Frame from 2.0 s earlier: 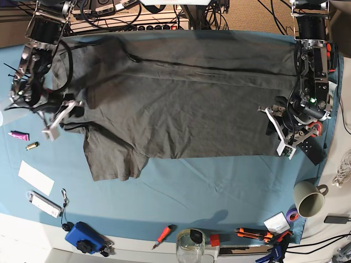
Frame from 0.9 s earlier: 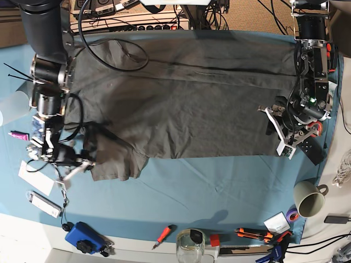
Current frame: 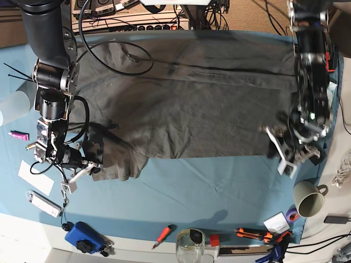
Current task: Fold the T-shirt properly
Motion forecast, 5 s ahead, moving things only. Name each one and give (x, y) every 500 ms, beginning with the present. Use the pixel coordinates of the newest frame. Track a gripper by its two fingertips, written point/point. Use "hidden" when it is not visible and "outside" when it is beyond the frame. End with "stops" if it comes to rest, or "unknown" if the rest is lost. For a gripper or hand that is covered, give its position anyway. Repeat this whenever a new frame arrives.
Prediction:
grey T-shirt: (173, 99) (173, 99) (173, 99) (173, 99) (173, 98) (173, 99) (175, 96) (176, 96) (177, 99) (173, 92) (173, 87)
robot's left gripper: (279, 163)/(268, 159) (290, 162)/(276, 156) (293, 153)/(279, 150) (286, 149)/(285, 149) (289, 150)/(288, 150) (284, 154)/(283, 154) (285, 153)/(284, 153) (288, 147)/(287, 147) (305, 165)/(304, 164) (293, 139)/(292, 139) (299, 128)/(298, 128)
robot's right gripper: (101, 158)/(94, 156) (101, 158)/(93, 156) (101, 158)/(93, 156) (94, 157)/(94, 157) (92, 158)/(91, 158) (83, 174)/(82, 174) (71, 154)/(70, 154) (67, 148)/(67, 148) (67, 153)/(67, 152) (66, 148)/(66, 148) (70, 129)/(70, 129)

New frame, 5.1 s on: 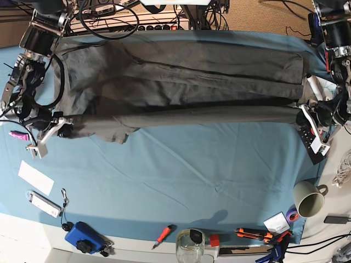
grey T-shirt: (173, 85) (173, 81) (173, 78) stops
white paper booklet: (317, 97) (317, 97) (317, 97) (317, 97) (317, 97) (317, 97) (317, 97) (317, 97) (317, 96) (315, 96) (312, 103)
robot's left gripper: (298, 125)/(297, 125) (296, 112)/(295, 112) (296, 103)/(295, 103) (299, 95)/(298, 94) (295, 87)/(291, 86) (307, 92)/(298, 89) (321, 94)/(300, 89) (309, 91)/(290, 89) (303, 86)/(286, 85) (294, 85)/(292, 85) (297, 96)/(295, 95)
robot's right gripper: (71, 128)/(70, 128) (66, 110)/(66, 110) (63, 87)/(63, 87) (61, 73)/(60, 73) (61, 68)/(61, 68) (69, 63)/(62, 64) stops

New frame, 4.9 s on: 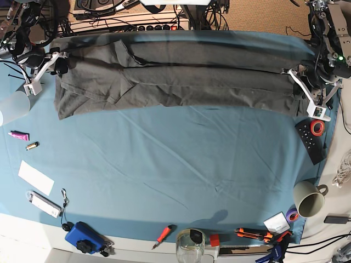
grey T-shirt: (174, 76) (171, 76) (159, 75) (147, 75) (139, 75) (137, 75) stops
white paper booklet: (315, 102) (296, 103) (258, 103) (220, 104) (195, 104) (185, 105) (178, 102) (172, 97) (170, 95) (170, 97) (164, 106)
robot's left gripper: (298, 95)/(295, 94) (281, 87)/(278, 86) (232, 83)/(230, 81) (188, 85)/(185, 82) (161, 84)/(159, 82) (158, 86)/(156, 84) (145, 89)/(138, 79) (150, 92)/(142, 81) (155, 64)/(155, 63) (163, 77)/(163, 76) (167, 118)/(166, 118)
robot's right gripper: (68, 65)/(61, 66) (68, 66)/(61, 67) (67, 66)/(61, 67) (67, 66)/(61, 67) (67, 67)/(61, 68) (67, 68)/(61, 69) (66, 73)/(60, 74) (66, 73)/(60, 74) (66, 78)/(59, 79) stops

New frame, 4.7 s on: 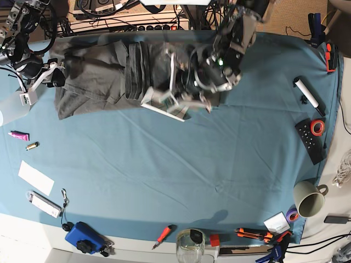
grey T-shirt: (136, 75) (136, 75) (136, 75) (136, 75) (136, 75) (136, 75) (136, 75) (137, 75) (138, 75) (126, 78) (129, 77)
white paper booklet: (169, 98) (161, 112) (152, 126) (149, 131) (149, 131) (149, 131) (149, 131) (149, 131) (149, 131) (143, 132) (141, 132)
robot's left gripper: (166, 92)/(166, 91) (170, 113)/(170, 113) (164, 102)/(163, 102) (166, 122)/(166, 122) (218, 121)/(211, 117) (227, 89)/(218, 84) (229, 74)/(220, 68) (230, 75)/(221, 70) (230, 75)/(220, 70) (230, 76)/(220, 71) (236, 78)/(227, 73)
robot's right gripper: (65, 78)/(58, 79) (65, 78)/(58, 79) (64, 78)/(58, 79) (64, 81)/(58, 81) (58, 93)/(47, 94) (65, 87)/(54, 86) (67, 79)/(58, 77) (77, 80)/(70, 78) (82, 77)/(81, 76) (55, 95)/(54, 94) (67, 106)/(66, 106)

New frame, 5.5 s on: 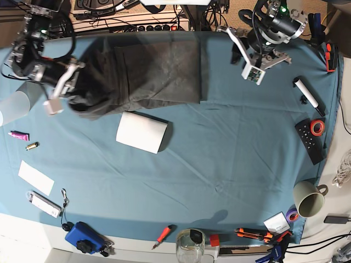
grey T-shirt: (137, 76) (156, 77) (156, 76) (156, 75) (156, 75) (156, 75) (158, 75) stops
robot's left gripper: (240, 70)/(231, 66) (275, 77)/(265, 75) (281, 75)/(271, 73) (283, 73)/(273, 71) (283, 71)/(273, 70) (281, 73)/(271, 71) (277, 77)/(267, 75) (277, 78)/(268, 76) (277, 79)/(268, 77) stops
robot's right gripper: (102, 89)/(102, 89) (150, 82)/(149, 83) (175, 72)/(174, 74) (179, 76)/(177, 82) (166, 112)/(162, 118) (111, 113)/(111, 114) (141, 72)/(141, 73) (164, 63)/(164, 64) (143, 79)/(143, 80) (146, 92)/(146, 92) (170, 75)/(169, 76)

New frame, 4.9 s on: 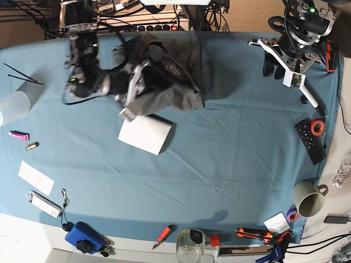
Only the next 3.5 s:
robot's left gripper: (275, 79)/(265, 77) (275, 79)/(265, 77) (281, 81)/(272, 78) (283, 58)/(283, 58) (286, 17)/(285, 17) outside (263, 1)/(262, 1) (268, 4)/(268, 4)
robot's right gripper: (164, 82)/(164, 83) (168, 83)/(168, 83) (128, 98)/(127, 98) (103, 52)/(103, 52) (95, 9)/(95, 9) outside outside (108, 16)/(108, 16)

